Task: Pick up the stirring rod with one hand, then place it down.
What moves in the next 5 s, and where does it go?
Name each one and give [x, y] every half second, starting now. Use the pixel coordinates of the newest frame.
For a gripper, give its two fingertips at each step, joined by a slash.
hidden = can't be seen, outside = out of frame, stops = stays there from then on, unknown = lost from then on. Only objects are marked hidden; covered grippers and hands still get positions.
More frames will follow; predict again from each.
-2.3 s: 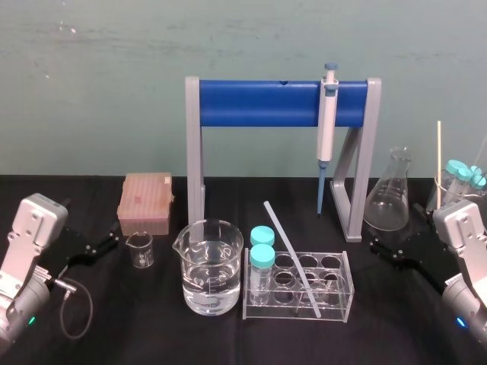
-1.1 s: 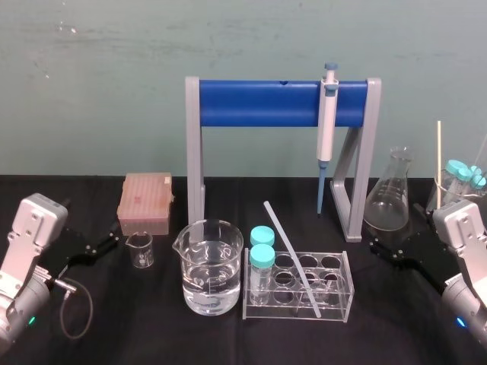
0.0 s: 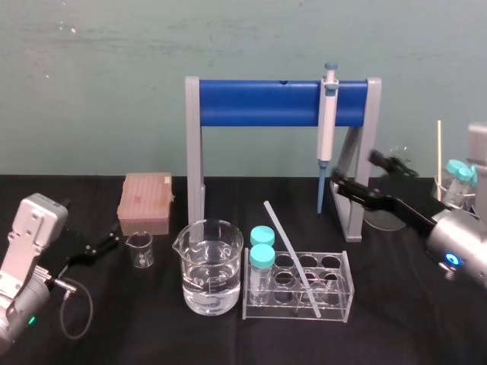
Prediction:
translucent white stirring rod: [294, 259] [294, 259] [294, 259] [294, 259] [294, 259] [294, 259] [294, 259] [294, 259] [299, 239] [317, 195] [353, 134]
robot's right gripper: [329, 168]/[364, 153] [271, 209]/[297, 185] [268, 235]/[293, 209] [260, 236]/[284, 209] [254, 237]/[278, 210] [257, 233]/[276, 212] [264, 227]/[272, 218] [269, 224]/[271, 222] [275, 204]/[277, 202] [312, 151]/[315, 149] [355, 91]/[358, 89]

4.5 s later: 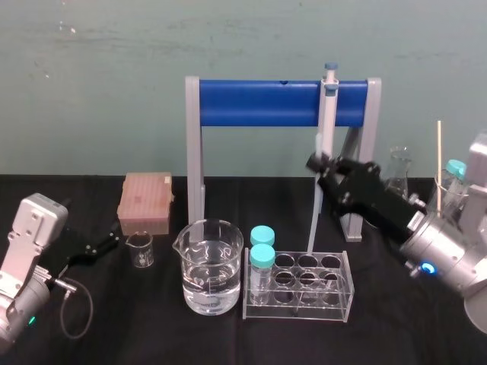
translucent white stirring rod: [317, 195] [353, 134] [357, 135] [354, 135] [352, 139] [351, 142] [350, 144] [347, 152] [335, 183] [324, 208] [313, 223]
robot's right gripper: [312, 151]/[315, 149] [355, 91]/[358, 89] [358, 92]/[361, 89] [355, 94]/[358, 91] [352, 97]/[355, 95] [352, 99]/[355, 96] [350, 102]/[353, 100] [351, 103]/[353, 100] [333, 137]/[335, 135] [317, 176]/[319, 173] [303, 183]/[305, 181]

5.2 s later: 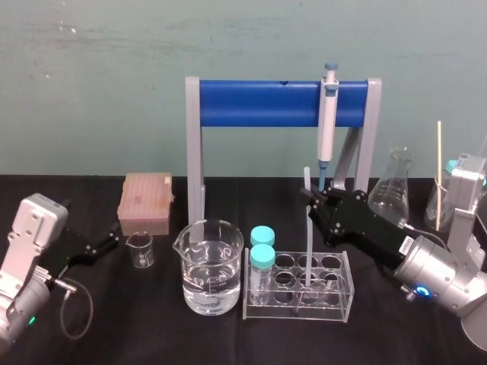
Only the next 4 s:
translucent white stirring rod: [309, 227] [307, 244] [304, 247] [301, 249] [298, 256] stops
robot's right gripper: [299, 190]/[301, 188] [295, 209]/[297, 206] [293, 212]/[295, 210] [292, 212]/[296, 208] [283, 217]/[300, 201] [278, 223]/[305, 197] [351, 184]/[392, 173] [373, 201]/[416, 195] [372, 198]/[415, 192]

